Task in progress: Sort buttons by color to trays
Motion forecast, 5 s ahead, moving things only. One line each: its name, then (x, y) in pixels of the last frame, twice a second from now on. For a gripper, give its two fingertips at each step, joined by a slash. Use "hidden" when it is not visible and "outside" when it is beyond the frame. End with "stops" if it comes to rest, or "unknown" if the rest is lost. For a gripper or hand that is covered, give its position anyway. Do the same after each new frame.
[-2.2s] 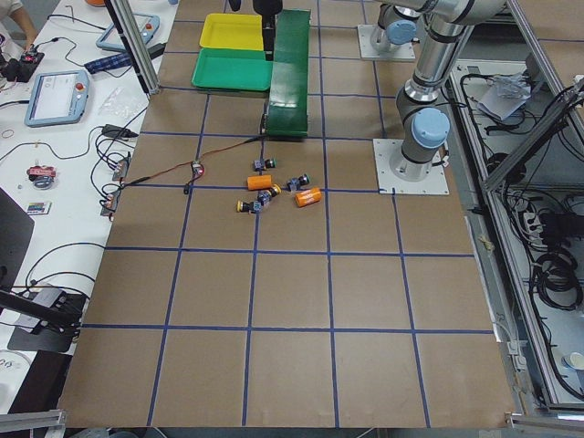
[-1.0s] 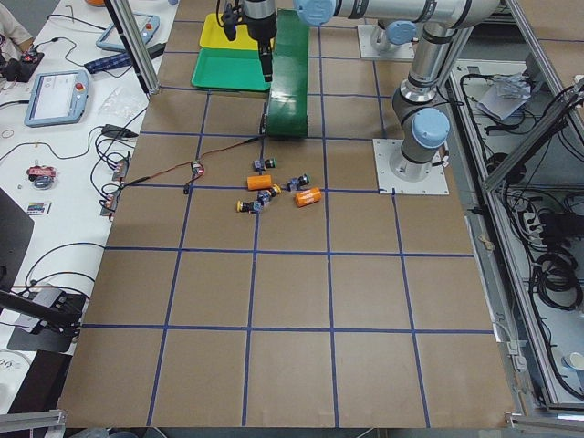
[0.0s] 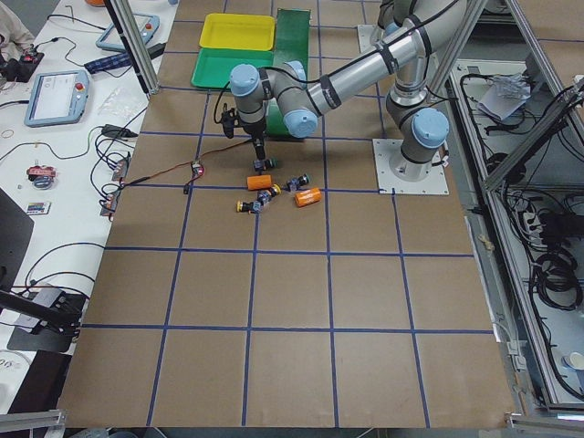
plain orange cylinder: (259, 182) (259, 181) (259, 181) (258, 174) (257, 163) (256, 151) (268, 132) (280, 114) (283, 109) (283, 107) hidden
robot's left gripper: (263, 157)/(259, 137) (259, 180)/(257, 159) (260, 188)/(257, 168) (260, 185)/(259, 170) (257, 182)/(256, 171) (257, 155)/(256, 143) (273, 117)/(273, 105) (282, 119)/(282, 108) (283, 119)/(282, 107) (271, 113)/(270, 94) (259, 141)/(259, 119)

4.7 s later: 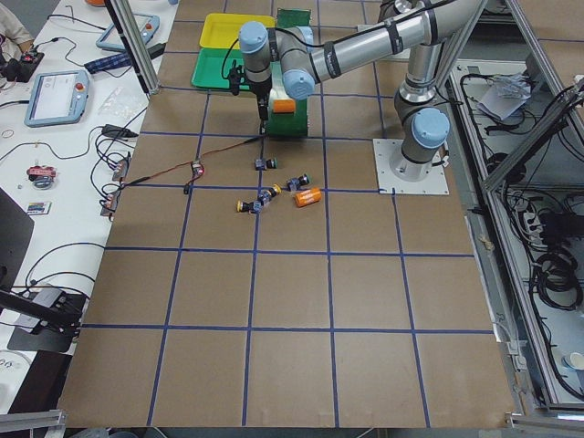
plain orange cylinder: (284, 106) hidden hidden hidden (285, 86) (285, 83) (285, 80) (286, 76) (286, 73) (286, 70) (286, 67)
green push button: (265, 164) (265, 164) (265, 164) (264, 163) (264, 162) (269, 145) (276, 126) (281, 110) (281, 110) (281, 107) (281, 103)
robot's left gripper: (265, 120)/(264, 100) (258, 152)/(256, 130) (262, 167)/(259, 147) (265, 177)/(263, 159) (263, 170)/(262, 161) (261, 147)/(260, 138) (276, 117)/(275, 109) (279, 117)/(279, 109) (278, 116)/(277, 105) (278, 131)/(275, 113) (290, 174)/(284, 154)

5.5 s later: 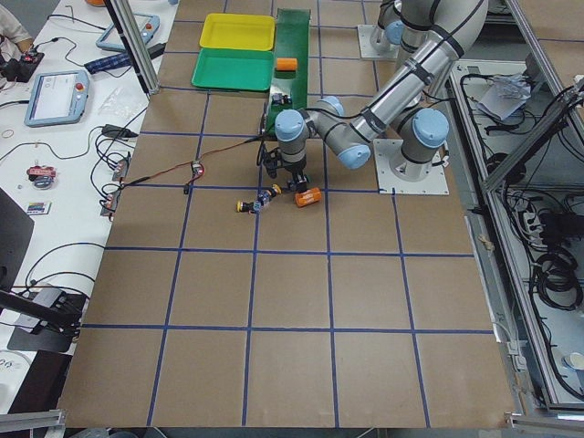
plain orange cylinder: (287, 64) (287, 61) (287, 58) (287, 55) (287, 54) hidden hidden hidden hidden hidden (288, 35)
green push button: (281, 99) (282, 96) (282, 94) hidden hidden hidden hidden hidden hidden hidden (285, 66)
green push button: (297, 183) (298, 183) (296, 176) (289, 156) (284, 140) (283, 129) (282, 119) (282, 111) (282, 108) (282, 104) (282, 101)
robot's left gripper: (301, 191)/(294, 171) (303, 191)/(295, 172) (300, 186)/(297, 178) (289, 166)/(288, 159) (284, 124)/(285, 118) (283, 116)/(284, 110) (282, 120)/(283, 112) (280, 117)/(282, 99) (293, 150)/(285, 131) (317, 188)/(302, 170) (319, 197)/(305, 180)
robot's right gripper: outside outside outside outside outside outside outside outside (294, 4)/outside (284, 14)/(287, 2) (284, 22)/(288, 11)

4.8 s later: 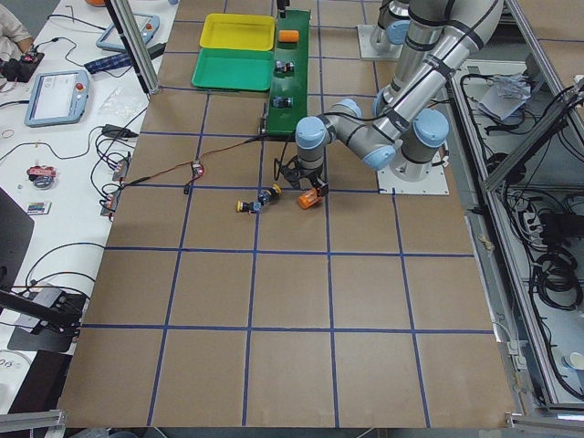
plain orange cylinder: (288, 36) (289, 33) (289, 31) (289, 28) (289, 25) (289, 22) (289, 20) (290, 17) (290, 15) stops
green push button: (285, 67) (285, 64) (285, 61) (285, 58) (279, 50) (272, 41) (264, 37) (252, 46) (239, 56) stops
orange cylinder with white print: (310, 197) (306, 194) (302, 190) (298, 187) (293, 161) (288, 135) (284, 114) (285, 113) (285, 112) (286, 107) (286, 99)
robot's left gripper: (319, 195)/(304, 177) (318, 201)/(305, 183) (314, 203)/(305, 191) (298, 188)/(293, 178) (282, 141)/(282, 131) (284, 122)/(287, 113) (282, 119)/(284, 110) (285, 121)/(286, 111) (282, 119)/(283, 105) (271, 123)/(269, 102) (269, 164)/(262, 143)
robot's right gripper: (283, 18)/(287, 7) (285, 31)/(290, 20) (285, 51)/(291, 38) (284, 61)/(290, 48) (285, 64)/(290, 54) (280, 56)/(283, 50) (262, 39)/(265, 34) (239, 49)/(242, 44) (236, 58)/(239, 53) (238, 57)/(244, 45) (260, 42)/(265, 30)

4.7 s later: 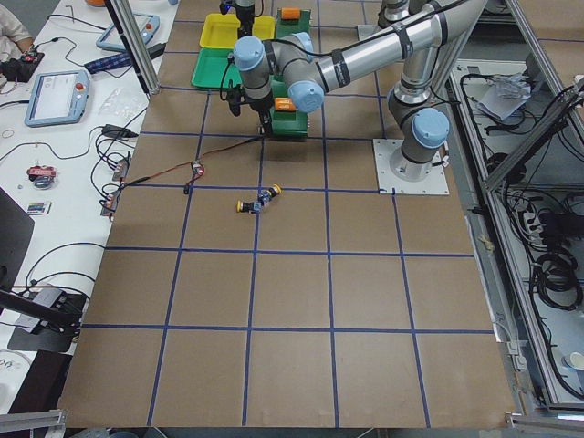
plain orange cylinder: (290, 13) (291, 12) (291, 12) (292, 13) (293, 15) (293, 18) (294, 22) stops
green push button: hidden hidden (285, 63) (285, 62) (285, 60) (275, 53) (259, 41) (242, 30) (233, 32) (230, 43) (227, 53)
orange cylinder with white print: (286, 104) (286, 97) (286, 90) (287, 82) (287, 75) hidden hidden hidden hidden hidden hidden
yellow push button: (269, 193) (269, 193) (269, 193) (269, 193) (268, 190) (269, 171) (272, 144) (275, 117) (279, 106) (283, 108) (287, 109)
robot's left gripper: (270, 135)/(266, 114) (269, 178)/(261, 157) (269, 201)/(259, 182) (270, 208)/(258, 191) (267, 203)/(261, 195) (265, 193)/(260, 186) (263, 161)/(260, 153) (268, 121)/(268, 113) (273, 115)/(274, 108) (279, 118)/(279, 110) (278, 119)/(278, 104)
robot's right gripper: (243, 50)/(249, 38) (268, 41)/(273, 28) (282, 48)/(287, 34) (286, 59)/(292, 46) (285, 65)/(289, 53) (282, 56)/(283, 51) (268, 37)/(270, 33) (241, 27)/(243, 23) (223, 38)/(226, 33) (223, 51)/(225, 47) (224, 56)/(226, 52)

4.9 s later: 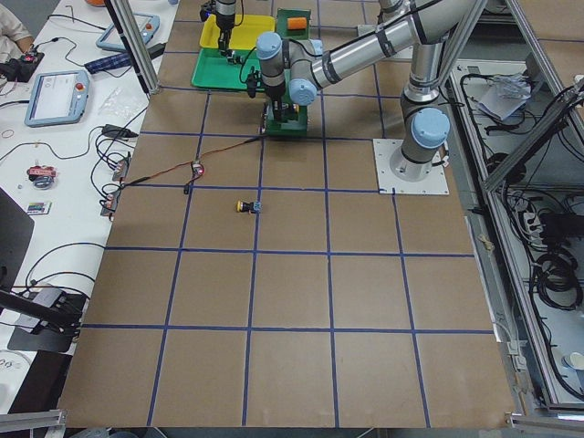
plain orange cylinder: (297, 23) (297, 20) (297, 18) (297, 15) (297, 13) (297, 11) (297, 8) (297, 5) (297, 4) hidden hidden
orange cylinder with white print: hidden hidden (289, 44) (289, 42) (290, 40) (290, 38) (290, 35) (290, 33) (290, 30) (290, 28) (290, 25)
yellow push button: (287, 109) hidden hidden hidden hidden (289, 92) (289, 89) hidden hidden hidden hidden
yellow push button: (248, 207) (248, 207) (248, 207) (248, 207) (248, 207) (248, 207) (249, 201) (253, 171) (259, 146) (266, 134) (274, 121)
robot's left gripper: (279, 119)/(279, 106) (266, 117)/(266, 97) (251, 148)/(251, 126) (244, 193)/(243, 170) (248, 217)/(246, 194) (255, 221)/(253, 201) (257, 214)/(256, 204) (262, 191)/(262, 181) (270, 145)/(270, 136) (281, 136)/(280, 128) (283, 127)/(282, 119)
robot's right gripper: (224, 56)/(226, 52) (223, 58)/(227, 51) (223, 50)/(229, 40) (236, 36)/(242, 25) (251, 29)/(256, 17) (263, 24)/(268, 12) (267, 27)/(272, 15) (273, 37)/(278, 25) (279, 46)/(282, 33) stops

